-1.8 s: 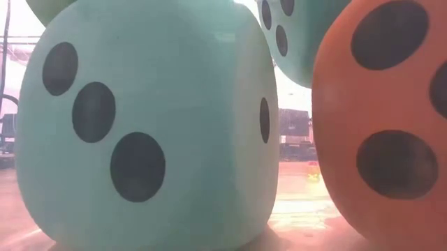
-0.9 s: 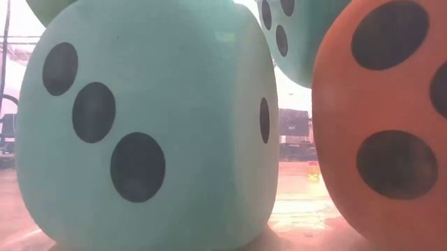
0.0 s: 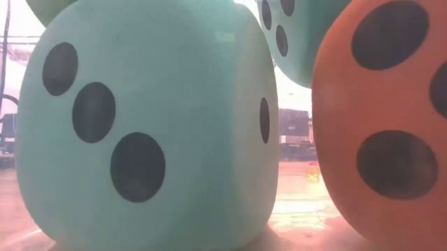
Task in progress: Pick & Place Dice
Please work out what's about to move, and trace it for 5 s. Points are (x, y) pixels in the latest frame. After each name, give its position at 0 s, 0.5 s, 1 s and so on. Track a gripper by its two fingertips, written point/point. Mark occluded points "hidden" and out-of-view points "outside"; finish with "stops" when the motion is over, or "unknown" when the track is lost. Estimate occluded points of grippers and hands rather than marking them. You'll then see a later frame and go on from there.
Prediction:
right gripper: outside outside outside outside outside outside (309, 162)/(323, 164) (304, 166)/(322, 169) stops

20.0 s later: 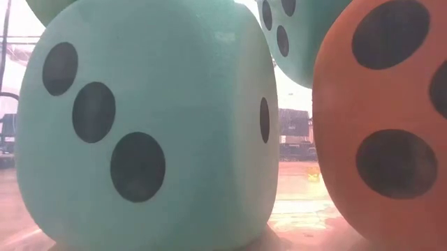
right gripper: outside outside outside outside outside outside outside outside outside (302, 152)/(318, 158) (298, 169)/(312, 174)

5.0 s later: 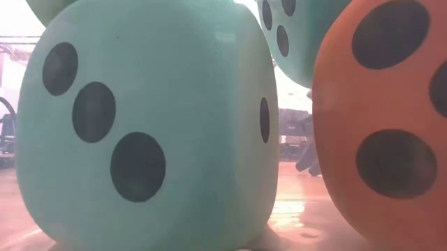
right gripper: (298, 169)/(312, 174) (309, 144)/(321, 148) outside outside outside outside outside outside outside outside outside

